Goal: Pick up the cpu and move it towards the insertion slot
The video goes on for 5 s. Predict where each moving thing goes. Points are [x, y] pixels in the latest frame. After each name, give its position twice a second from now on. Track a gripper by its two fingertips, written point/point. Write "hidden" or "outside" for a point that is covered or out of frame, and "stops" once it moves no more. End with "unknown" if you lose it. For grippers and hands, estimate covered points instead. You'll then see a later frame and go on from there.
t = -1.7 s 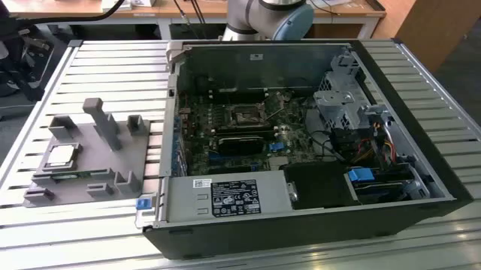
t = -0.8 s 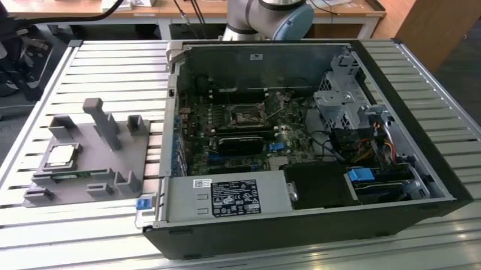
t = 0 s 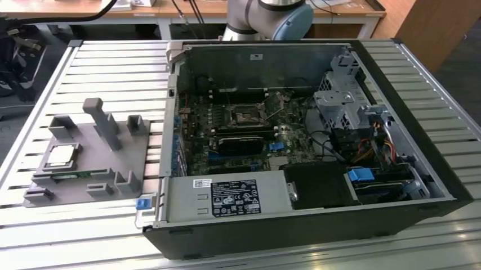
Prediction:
gripper: [29, 96]/[29, 96] [25, 97]/[24, 97] [20, 98]/[20, 98] [18, 99]/[17, 99] [18, 100]/[17, 100] [25, 101]/[12, 101] [33, 101]/[4, 102] [36, 102]/[3, 104] [38, 104]/[5, 106] [39, 105]/[6, 107] [40, 107]/[8, 109]

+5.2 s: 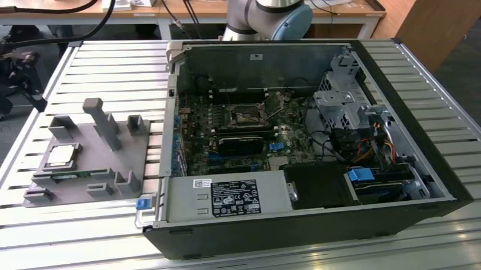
gripper: [41, 107]/[8, 109] [42, 108]/[9, 110] [42, 110]/[10, 111] [43, 110]/[11, 112] [44, 111]/[12, 113] [44, 112]/[13, 114] [45, 113]/[14, 115] [46, 113]/[14, 115] stops

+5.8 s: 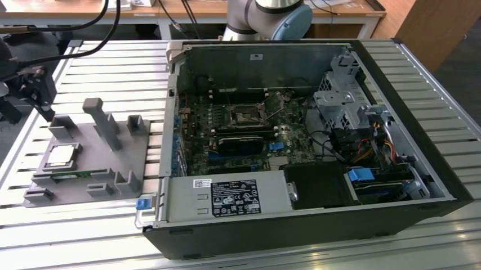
gripper: [49, 117]/[18, 119] [49, 118]/[19, 120] [50, 119]/[19, 120] [50, 119]/[20, 121] [51, 120]/[21, 122] [51, 121]/[21, 123] [52, 122]/[22, 124] [53, 123]/[23, 125] [54, 124]/[24, 126] [55, 126]/[25, 128] [56, 128]/[27, 130]

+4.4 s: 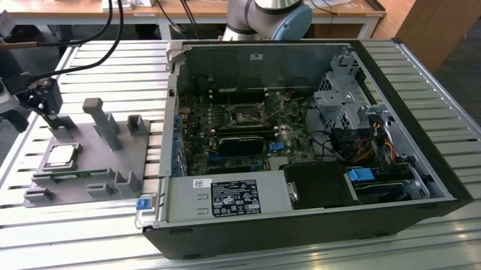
gripper: [55, 125]/[25, 127] [56, 127]/[27, 129] [57, 129]/[28, 131] [58, 130]/[29, 132] [59, 131]/[30, 133] [63, 133]/[28, 135] [65, 135]/[30, 137] [66, 136]/[31, 139] [67, 137]/[32, 140] stops

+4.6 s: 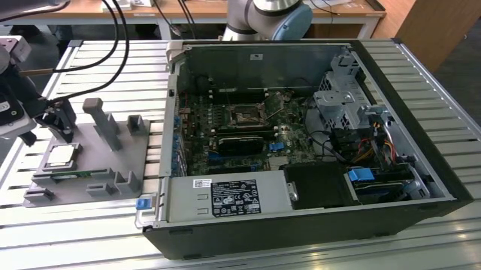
gripper: [68, 139]/[34, 141] [69, 140]/[35, 143] [70, 142]/[36, 144] [72, 144]/[39, 146] [73, 146]/[40, 148] [73, 148]/[40, 150] [73, 150]/[41, 152] [74, 152]/[42, 154] [75, 153]/[43, 156] [76, 153]/[44, 156] [74, 155]/[47, 157]

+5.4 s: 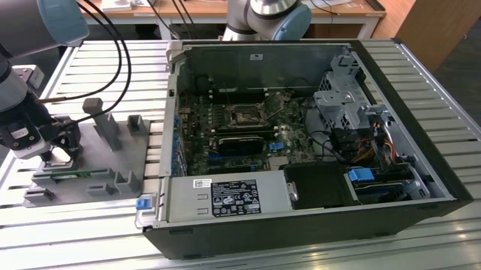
silver square CPU: [61, 154] [61, 154] [61, 154] [61, 154] [59, 152] [57, 151] [56, 149] [54, 147] stops
gripper: [73, 155]/[49, 157] [73, 156]/[49, 158] [73, 156]/[50, 158] [72, 155]/[50, 157] [71, 154]/[48, 156] [70, 153]/[47, 155] [69, 152]/[46, 153] [67, 150]/[44, 152] stops

